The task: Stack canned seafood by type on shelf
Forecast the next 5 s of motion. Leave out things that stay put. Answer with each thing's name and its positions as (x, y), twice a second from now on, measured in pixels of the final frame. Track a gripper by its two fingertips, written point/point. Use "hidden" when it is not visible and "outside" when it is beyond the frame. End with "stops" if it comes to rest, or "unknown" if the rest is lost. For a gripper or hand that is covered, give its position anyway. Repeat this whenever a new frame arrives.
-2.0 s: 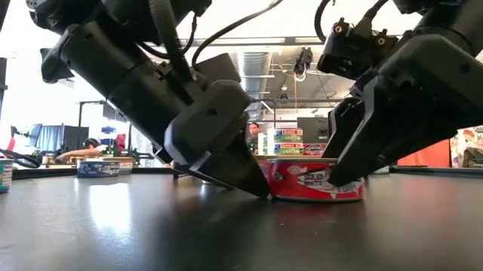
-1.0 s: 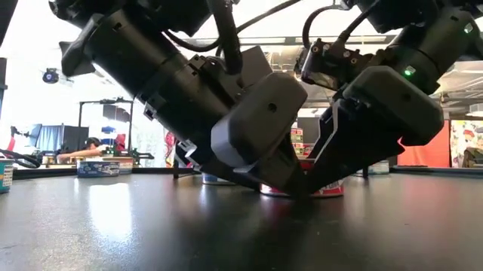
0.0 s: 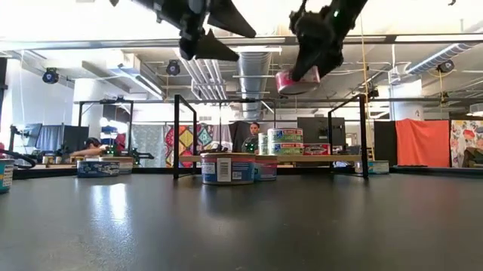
red tuna can: (298, 81) (304, 106) (309, 128) (314, 133) (314, 133) (313, 133) stops
left gripper: (255, 35)/(239, 58) (264, 51)/(244, 72) (271, 63)/(248, 82) (272, 58)/(250, 77) (269, 54)/(248, 75) (267, 44)/(248, 65) (280, 67)/(261, 80) (290, 84)/(270, 93) (298, 97)/(276, 103) (300, 109)/(279, 112) (302, 116)/(282, 117)
right gripper: (294, 79)/(313, 74) (301, 107)/(312, 101) (307, 130)/(313, 124) (312, 135)/(317, 128) (311, 137)/(316, 129) (309, 137)/(315, 129) stops

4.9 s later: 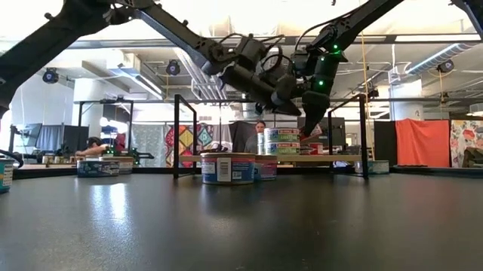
left gripper: (301, 114)/(281, 115) (305, 124)/(289, 122) (305, 127)/(293, 125) stops
right gripper: (306, 137)/(312, 129) (311, 139)/(315, 132) (309, 139)/(314, 133) (305, 140)/(310, 134) (304, 141)/(309, 134) (305, 141)/(310, 135) (308, 142)/(313, 135) (312, 142)/(317, 135) (315, 143)/(320, 136) (321, 144)/(323, 136) (327, 146)/(326, 137)

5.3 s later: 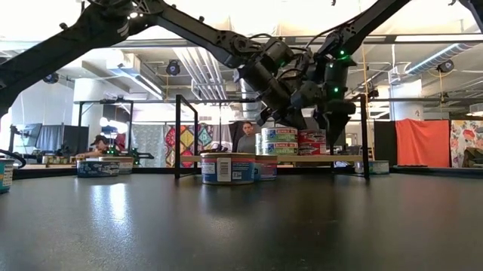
red tuna can: (312, 136) (318, 136) (325, 135) (325, 135) (327, 136) (332, 138) (338, 139) (340, 139) (340, 139) (340, 139) (336, 138)
red tuna can: (312, 149) (318, 149) (325, 149) (325, 149) (328, 149) (333, 149) (339, 150) (340, 150) (340, 150) (340, 150) (336, 150)
green and white tuna can: (279, 135) (289, 134) (299, 134) (299, 134) (299, 134) (299, 134) (299, 134) (299, 134) (299, 134) (299, 134) (294, 134)
green and white tuna can: (279, 149) (289, 149) (300, 148) (300, 148) (300, 148) (300, 148) (300, 148) (300, 148) (300, 148) (300, 148) (295, 148)
olive green seafood can: (270, 139) (279, 139) (288, 139) (288, 139) (288, 139) (288, 139) (288, 139) (288, 139) (290, 139) (290, 139) (294, 139)
olive green seafood can: (270, 150) (279, 150) (288, 150) (288, 150) (288, 150) (288, 150) (288, 150) (288, 150) (290, 150) (290, 150) (294, 150)
black-framed wooden shelf: (272, 143) (282, 143) (292, 142) (292, 142) (292, 142) (292, 142) (292, 142) (292, 142) (292, 142) (292, 142) (286, 142)
left gripper: (306, 129)/(294, 127) (308, 117)/(297, 115) (310, 105)/(299, 102) (291, 81)/(281, 78) (261, 69)/(252, 66) (234, 49)/(225, 49) (225, 42)/(216, 42) (241, 74)/(233, 73) (235, 101)/(229, 99) (229, 110)/(223, 107) (219, 111)/(214, 110)
right gripper: (331, 147)/(328, 137) (327, 135)/(327, 129) (323, 124)/(326, 120) (318, 116)/(321, 113) (319, 125)/(322, 123) (326, 132)/(329, 130) (325, 126)/(328, 125) (297, 119)/(300, 117) (299, 130)/(303, 129) (284, 129)/(288, 128) (284, 123)/(287, 122)

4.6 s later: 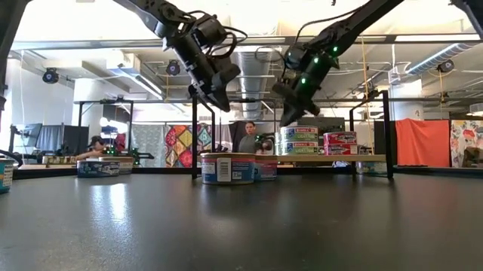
red tuna can: (340, 139) (335, 138) (330, 138) (328, 138) (328, 138) hidden hidden (327, 138) (326, 138) (325, 139) (318, 139)
red tuna can: (340, 150) (335, 150) (331, 150) (328, 150) (328, 150) hidden hidden (328, 150) (327, 150) (326, 150) (318, 150)
green and white tuna can: (299, 134) (293, 134) (287, 133) (285, 133) (285, 133) (307, 133) (331, 133) (337, 132) stops
green and white tuna can: (300, 148) (293, 148) (288, 148) (285, 148) (285, 148) (308, 148) (332, 148) (337, 148) stops
black-framed wooden shelf: (292, 142) (285, 142) (278, 142) stops
left gripper: (229, 111)/(223, 108) (217, 111)/(211, 110) (210, 105)/(205, 106) (222, 79)/(216, 78) (228, 59)/(222, 59) (225, 45)/(219, 46) (220, 34)/(214, 35) (216, 27)/(210, 28) (202, 14)/(196, 15) (193, 7)/(188, 8) (191, 11)/(186, 12)
right gripper: (280, 128)/(283, 126) (285, 122)/(288, 121) (297, 111)/(300, 110) (319, 91)/(322, 90) (286, 112)/(289, 112) (306, 123)/(310, 124) (333, 129)/(336, 129) (331, 121)/(334, 121) (327, 129)/(330, 129) (325, 134)/(328, 134) (316, 134)/(319, 133)

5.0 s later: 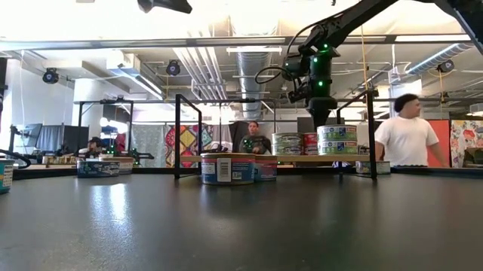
red tuna can: (318, 139) (318, 139) (318, 139) (317, 139) (310, 139) (306, 139) stops
red tuna can: (318, 150) (318, 150) (318, 150) (318, 150) (311, 150) (307, 151) stops
green and white tuna can: (337, 132) (337, 132) (337, 132) (336, 132) (330, 133) stops
green and white tuna can: (337, 148) (337, 148) (337, 148) (336, 148) (330, 148) stops
olive green seafood can: (287, 139) (287, 139) (287, 139) (286, 139) (280, 139) stops
olive green seafood can: (287, 150) (287, 150) (287, 150) (286, 150) (280, 150) stops
black-framed wooden shelf: (275, 142) (275, 142) (275, 142) (274, 142) (268, 143) stops
teal yellowfin tuna can: (374, 167) (374, 167) (374, 167) (374, 167) (374, 167) (374, 167) (374, 167) (374, 167) (386, 167) (407, 168) (413, 169)
left gripper: (191, 11)/(186, 12) (203, 38)/(198, 38) (218, 66)/(213, 66) (217, 85)/(212, 85) (223, 65)/(218, 66) (229, 48)/(224, 49) (232, 40)/(227, 42) (232, 39)/(228, 41) (230, 40)/(226, 41) (228, 41)/(223, 42) outside
right gripper: (316, 134)/(319, 133) (308, 106)/(310, 105) (345, 102)/(348, 101) (350, 117)/(354, 117) (353, 118)/(357, 118) (354, 122)/(357, 121) (359, 131)/(362, 129) (368, 146)/(372, 145) (374, 161)/(379, 160) (394, 162)/(399, 162) (405, 162)/(410, 162)

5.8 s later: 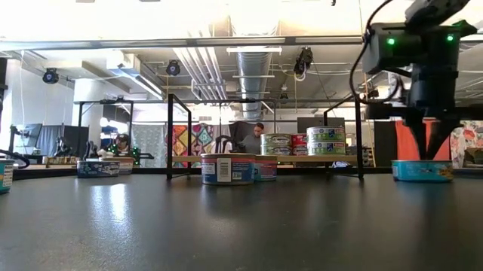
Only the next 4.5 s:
teal yellowfin tuna can: (422, 171) (378, 174) (333, 177) (315, 178) (311, 178) (248, 180) (233, 180) stops
left gripper: outside outside outside outside outside (80, 17)/(60, 0) (106, 67)/(86, 14) (115, 111)/(103, 94) (127, 155)/(138, 145) (109, 188)/(142, 165)
right gripper: (423, 161)/(429, 161) (364, 127)/(374, 125) (304, 92)/(319, 88) (294, 55)/(297, 52) (361, 138)/(368, 139) (300, 133)/(304, 135) (307, 140)/(314, 144) (309, 147)/(314, 152) (304, 157)/(310, 161) (300, 141)/(306, 146)

